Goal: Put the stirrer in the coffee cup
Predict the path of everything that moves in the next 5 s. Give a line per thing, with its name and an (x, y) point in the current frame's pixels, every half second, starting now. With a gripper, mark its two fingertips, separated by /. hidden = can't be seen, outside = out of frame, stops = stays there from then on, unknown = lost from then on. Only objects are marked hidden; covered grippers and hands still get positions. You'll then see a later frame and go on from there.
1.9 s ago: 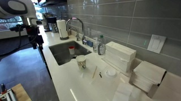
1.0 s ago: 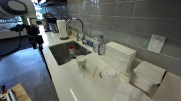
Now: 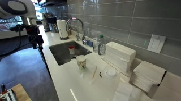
gripper: (42, 50)/(36, 49) (43, 49)/(37, 49) (59, 50)/(51, 49) (74, 52)/(64, 50) (83, 58)/(73, 55) (92, 65)/(80, 61) (92, 63)/(81, 60) (93, 68)/(81, 64) (97, 70)/(85, 67) (98, 70)/(88, 67) (100, 69)/(90, 66)

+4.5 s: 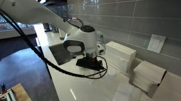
wooden stirrer: (95, 72) (95, 72) (95, 72) (95, 72) (95, 72) (95, 72) (95, 72) (95, 72) (95, 72) (94, 72) (92, 63)
gripper: (98, 70)/(88, 67) (100, 69)/(90, 66) (101, 69)/(93, 67) (100, 69)/(95, 68) (99, 68)/(96, 67) (98, 68)/(96, 67) (99, 68)/(95, 67) (99, 67)/(95, 66) (97, 68)/(94, 68) (96, 68)/(95, 68) (95, 62)/(94, 62)

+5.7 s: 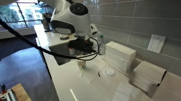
wooden stirrer: (82, 53) (82, 54) (82, 55) (82, 57) (82, 59) (82, 60) stops
gripper: (86, 48)/(85, 48) (81, 46)/(80, 46) (83, 46)/(82, 46) (85, 48)/(84, 48) (85, 51)/(85, 51) (86, 53)/(82, 52) (88, 51)/(79, 49) (87, 49)/(77, 46) (87, 50)/(76, 47) (87, 55)/(77, 52) (81, 58)/(73, 53)

